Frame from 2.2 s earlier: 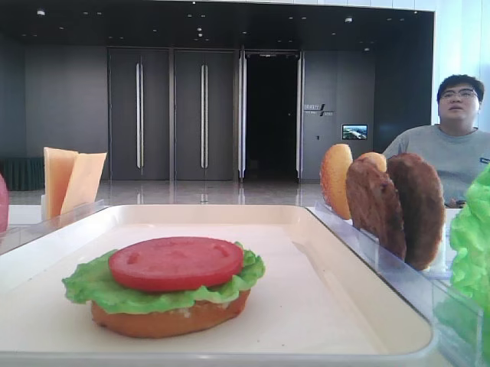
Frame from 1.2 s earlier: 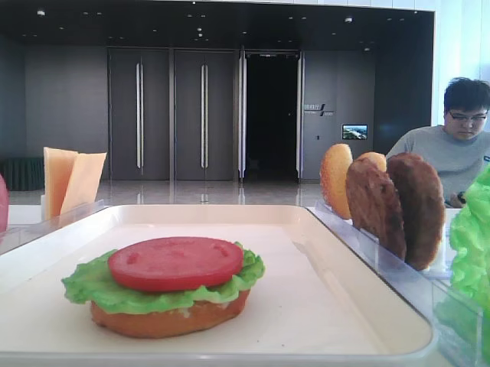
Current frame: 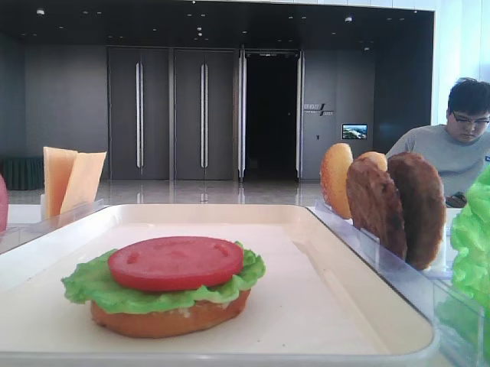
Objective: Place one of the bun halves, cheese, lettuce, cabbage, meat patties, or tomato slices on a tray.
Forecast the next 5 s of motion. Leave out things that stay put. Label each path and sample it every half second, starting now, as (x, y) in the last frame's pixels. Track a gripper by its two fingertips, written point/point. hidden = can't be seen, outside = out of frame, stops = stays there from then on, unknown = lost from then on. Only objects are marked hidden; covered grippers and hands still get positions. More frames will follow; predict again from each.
robot's right gripper: outside outside outside (439, 14)/(487, 25) (379, 48)/(429, 59) (360, 87)/(414, 96) (335, 106)/(389, 118) (326, 140)/(379, 151) (325, 143)/(378, 153) (329, 171)/(381, 180) (337, 186)/(381, 191)

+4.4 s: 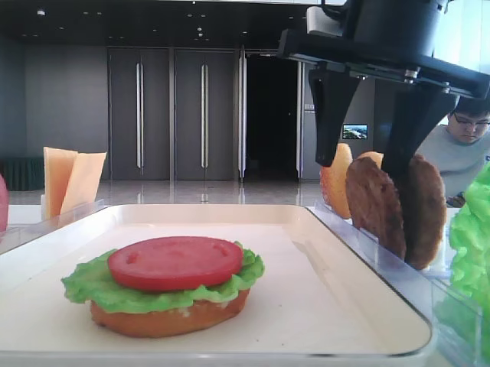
brown meat patty: (375, 212) (376, 212) (377, 209) (374, 188) (377, 116) (379, 71) (379, 33) (342, 55) (95, 43) (42, 34) (97, 104)
robot's right gripper: (328, 169)/(381, 178) (335, 186)/(382, 191) (355, 189)/(374, 191) (356, 168)/(375, 170) (354, 87)/(372, 91) (377, 28)/(398, 35) outside outside outside outside (124, 51)/(138, 78)

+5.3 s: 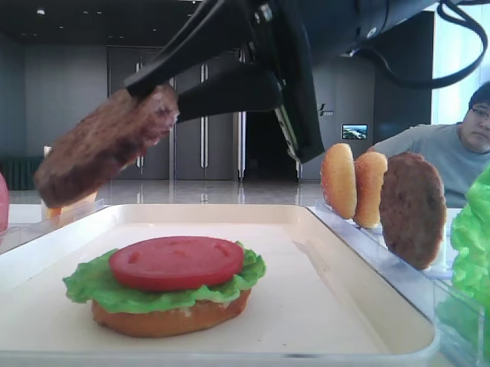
brown meat patty: (106, 147) (141, 185) (159, 204) (163, 211) (169, 223) (175, 236) (181, 246) stops
robot's right gripper: (128, 92)/(142, 116) (155, 139)/(168, 158) (172, 156)/(185, 175) (175, 163)/(188, 181) (178, 167)/(193, 186) (169, 156)/(206, 202) (207, 137)/(243, 170) (367, 125)/(406, 141) outside outside outside

